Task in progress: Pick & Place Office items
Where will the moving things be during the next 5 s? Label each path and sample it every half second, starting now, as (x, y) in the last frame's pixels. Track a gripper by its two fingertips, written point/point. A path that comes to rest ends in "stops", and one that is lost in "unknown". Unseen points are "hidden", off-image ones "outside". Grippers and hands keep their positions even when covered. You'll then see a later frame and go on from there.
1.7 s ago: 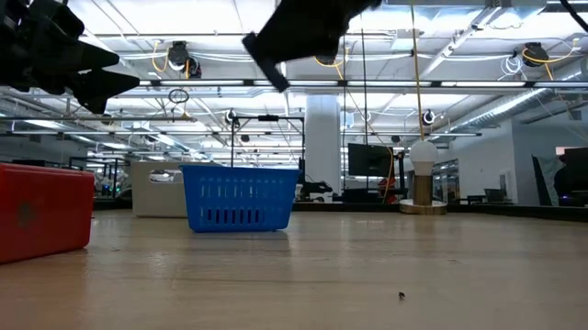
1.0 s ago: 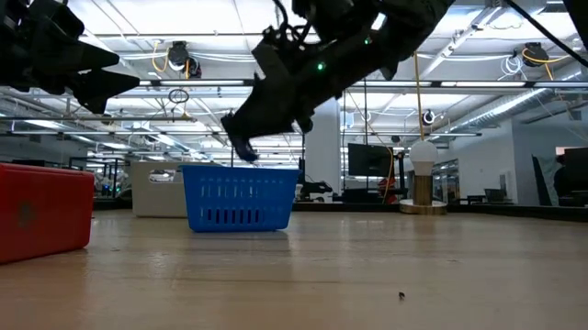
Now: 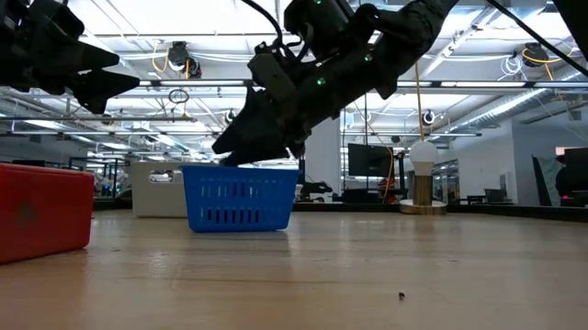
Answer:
robot's left gripper: (139, 81)/(118, 60) (139, 81)/(118, 60) (139, 81)/(118, 60) (145, 75)/(131, 52) (134, 45)/(110, 3) outside outside outside outside outside/(70, 79) (13, 134)/(91, 126)
robot's right gripper: (215, 140)/(228, 153) (215, 112)/(234, 126) (247, 17)/(263, 41) outside/(301, 18) outside/(304, 25) (297, 15)/(314, 39) outside/(364, 12) outside outside/(414, 3) stops

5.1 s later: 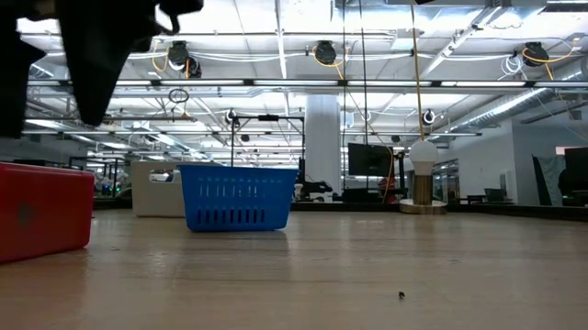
red box-shaped office item: (35, 213) (35, 213) (35, 213) (37, 214) (53, 209) (98, 122) (142, 11) (152, 23) (163, 36) (171, 62) (175, 107)
robot's left gripper: (12, 142)/(89, 135) outside/(66, 220) outside/(69, 279) outside/(48, 278) (3, 272)/(41, 275) (78, 161)/(112, 152) outside (192, 32)/(208, 22) (166, 35)/(178, 31) (178, 87)/(189, 81) (182, 136)/(192, 130)
robot's right gripper: outside/(414, 2) outside/(413, 1) outside outside outside outside outside outside/(402, 12) outside outside/(384, 0) outside/(384, 0)

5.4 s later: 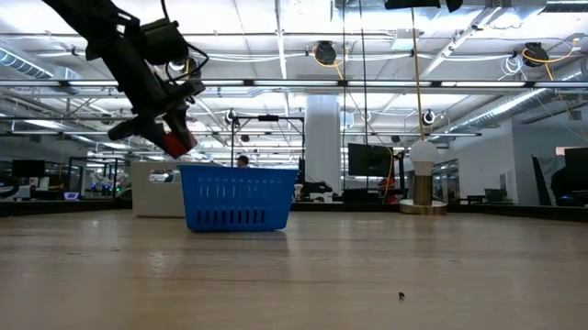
red box-shaped office item: (179, 143) (178, 161) (176, 180) hidden hidden hidden hidden hidden hidden hidden hidden
robot's left gripper: (182, 154)/(192, 148) (188, 177)/(198, 171) (182, 181)/(209, 166) (204, 135)/(223, 113) (163, 85)/(181, 63) (120, 43)/(136, 16) (85, 17)/outside outside outside outside outside
robot's right gripper: outside/(383, 6) outside/(383, 8) outside/(383, 8) outside/(383, 8) outside/(383, 8) outside/(381, 9) outside/(378, 21) outside/(384, 31) (371, 8)/(380, 49) outside/(381, 16) outside/(379, 6)

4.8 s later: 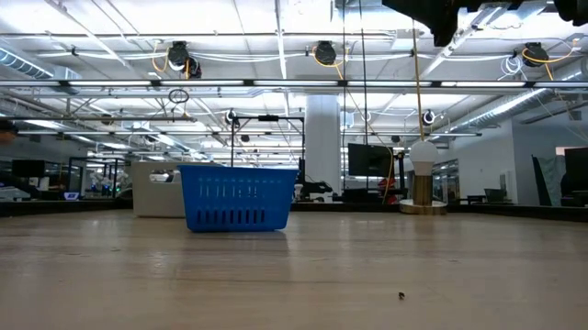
robot's left gripper: outside outside outside outside outside outside outside outside outside (107, 117)/(115, 108) (168, 120)/(178, 115)

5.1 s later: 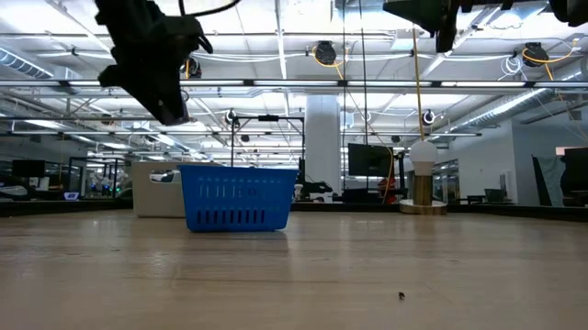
small dark office item: (174, 112) (182, 136) (191, 159) hidden hidden hidden hidden hidden hidden hidden hidden
robot's left gripper: (172, 123)/(181, 118) (181, 134)/(190, 133) (192, 146)/(201, 146) (190, 171)/(199, 173) (169, 171)/(190, 174) (133, 135)/(157, 126) (97, 96)/(131, 73) (54, 64)/(98, 35) outside outside outside
robot's right gripper: outside/(381, 2) outside/(378, 14) outside/(377, 17) outside/(377, 14) outside/(377, 14) outside/(377, 15) outside/(376, 9) outside/(373, 10) outside/(373, 10) outside/(373, 9) outside/(374, 14)

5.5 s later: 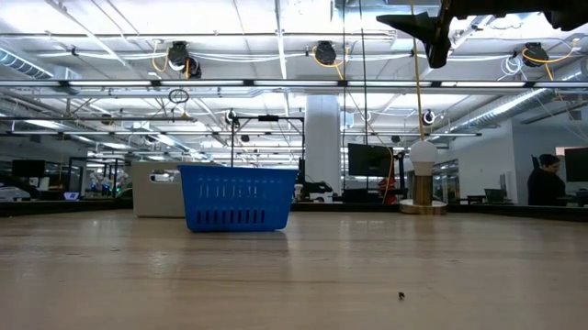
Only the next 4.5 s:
robot's right gripper: outside/(374, 14) outside/(374, 15) outside/(375, 21) outside/(375, 28) (371, 30)/(371, 53) (392, 39)/(389, 62) (396, 44)/(392, 67) stops

